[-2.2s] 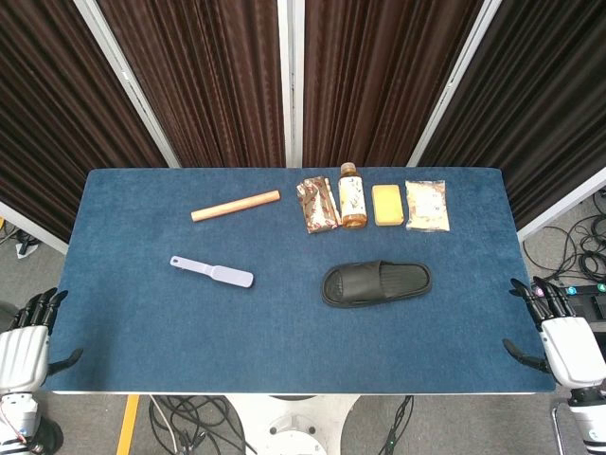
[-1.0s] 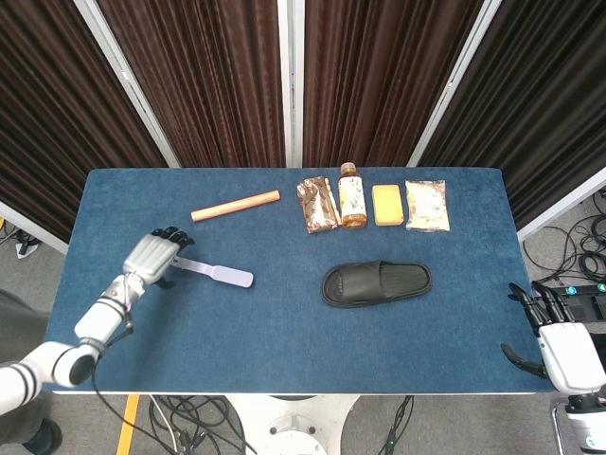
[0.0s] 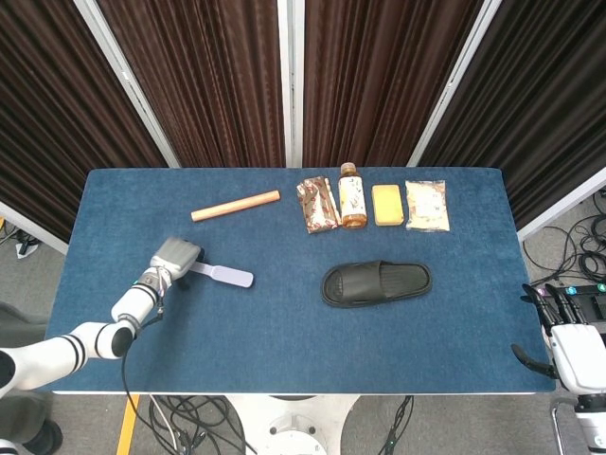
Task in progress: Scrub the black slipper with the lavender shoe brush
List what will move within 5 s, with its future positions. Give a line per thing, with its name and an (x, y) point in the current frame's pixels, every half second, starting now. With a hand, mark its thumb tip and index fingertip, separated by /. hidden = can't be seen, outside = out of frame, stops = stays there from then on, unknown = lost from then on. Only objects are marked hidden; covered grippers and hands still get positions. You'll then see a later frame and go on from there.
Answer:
lavender shoe brush: (212, 271) (213, 272) (213, 274) (214, 274) (217, 271) (220, 268) (231, 263) (237, 234) (238, 231) (238, 240) (246, 252)
left robot hand: (187, 286)/(202, 257) (188, 290)/(202, 260) (188, 291)/(201, 264) (187, 290)/(199, 266) (192, 279)/(201, 263) (196, 272)/(205, 257) (214, 273)/(217, 260) (229, 250)/(226, 244) (234, 247)/(230, 241) (232, 255)/(227, 244) (235, 264)/(234, 249)
right robot hand: (512, 345)/(523, 284) (513, 345)/(525, 285) (516, 345)/(528, 285) (519, 345)/(533, 285) (522, 345)/(538, 285) (522, 345)/(539, 285) (519, 343)/(535, 284) (517, 345)/(533, 285) (473, 334)/(470, 273) (434, 311)/(421, 254) (420, 300)/(406, 251)

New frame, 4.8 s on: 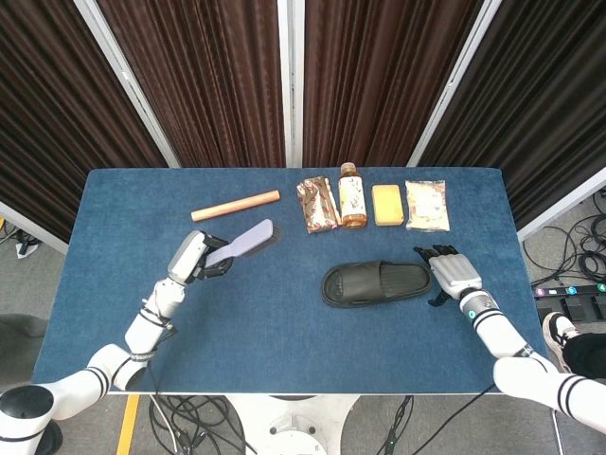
lavender shoe brush: (240, 246) (256, 261) (265, 266) (263, 264) (261, 280) (258, 270) (256, 278) (255, 275) (257, 278) (258, 294) (228, 276)
black slipper: (377, 283) (364, 281) (325, 281) (308, 283) (309, 275) (307, 282) (304, 279) (303, 280) (303, 281) (304, 279) (312, 286)
left robot hand: (231, 259)/(227, 246) (241, 271)/(244, 254) (246, 273)/(254, 257) (246, 272)/(252, 257) (242, 287)/(251, 272) (240, 274)/(245, 258) (241, 286)/(249, 270) (241, 282)/(247, 266) (243, 288)/(250, 271) (241, 301)/(249, 285) (212, 286)/(218, 270)
right robot hand: (429, 302)/(415, 248) (406, 298)/(392, 255) (366, 296)/(351, 255) (348, 297)/(334, 257) (345, 289)/(334, 251) (344, 294)/(331, 256) (342, 292)/(329, 253) (341, 294)/(329, 255) (340, 294)/(329, 255) (341, 293)/(329, 254) (360, 292)/(341, 239)

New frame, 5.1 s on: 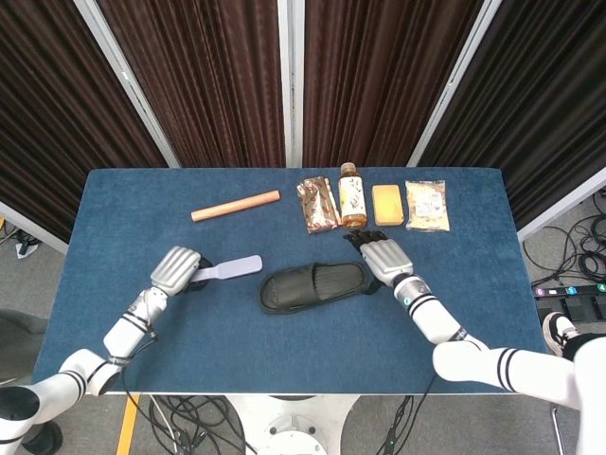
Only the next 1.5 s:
lavender shoe brush: (222, 271) (198, 279) (193, 291) (191, 290)
left robot hand: (205, 282)/(211, 266) (186, 290)/(188, 269) (183, 297)/(177, 247) (127, 293)/(120, 232)
right robot hand: (365, 292)/(344, 236) (435, 280)/(425, 215) (474, 294)/(474, 227) (509, 302)/(520, 241)

